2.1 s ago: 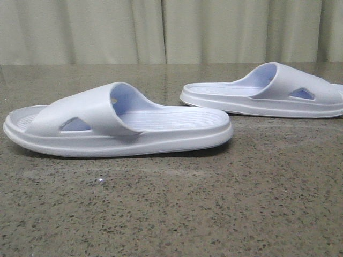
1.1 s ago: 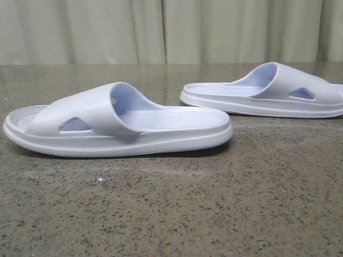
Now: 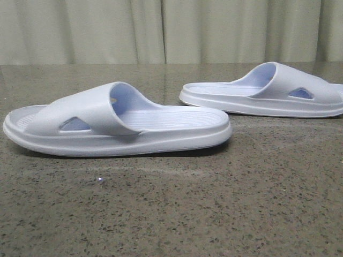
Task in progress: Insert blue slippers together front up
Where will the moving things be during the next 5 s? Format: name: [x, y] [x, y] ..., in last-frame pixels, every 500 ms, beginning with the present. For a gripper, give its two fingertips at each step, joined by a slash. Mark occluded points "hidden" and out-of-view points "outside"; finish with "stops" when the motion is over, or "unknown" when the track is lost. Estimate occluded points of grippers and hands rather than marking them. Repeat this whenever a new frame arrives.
pale blue slipper: [118, 124] [118, 124] [118, 124] [118, 124] [118, 124] [118, 124] [118, 124] [117, 120] [113, 108] [101, 87] [70, 45]
pale blue slipper: [268, 94] [268, 94] [268, 94] [268, 94] [267, 94] [266, 94] [265, 94] [265, 93] [264, 93] [261, 83] [248, 34]
left gripper: outside outside outside outside outside outside [14, 95]/[3, 119] [30, 101]/[8, 118] [35, 84]/[13, 99] [39, 70]/[16, 83] outside
right gripper: outside outside outside outside outside [336, 90]/[342, 106] [336, 90]/[342, 106] [335, 90]/[342, 105] [334, 89]/[342, 103] [329, 74]/[340, 87] [321, 32]/[333, 44]

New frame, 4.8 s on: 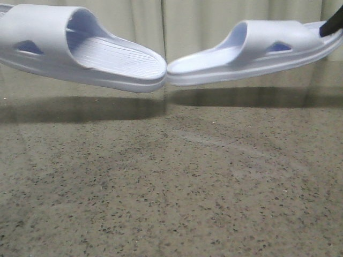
pale blue slipper: [72, 50] [67, 39] [80, 12] [88, 6] [86, 19] [87, 22] [88, 25] [88, 17] [88, 11] [86, 22] [85, 63]
pale blue slipper: [257, 55] [233, 2] [217, 0] [196, 0] [178, 3] [167, 17] [156, 29] [147, 19] [150, 12] [155, 27] [156, 61]
right gripper: [321, 32]/[333, 44] outside outside outside outside outside [217, 53]/[233, 60] [200, 39]/[216, 46] [208, 26]/[222, 37] [261, 6]/[268, 17] [278, 0]/[283, 7]

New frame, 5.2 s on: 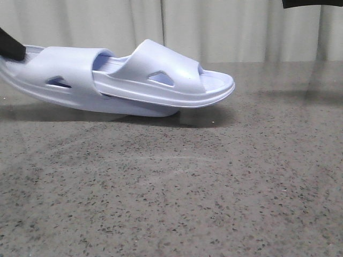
pale blue slipper: [86, 83] [81, 93] [83, 99] stops
pale blue slipper: [156, 78] [145, 75] [140, 70] [141, 71] [141, 70] [142, 71] stops

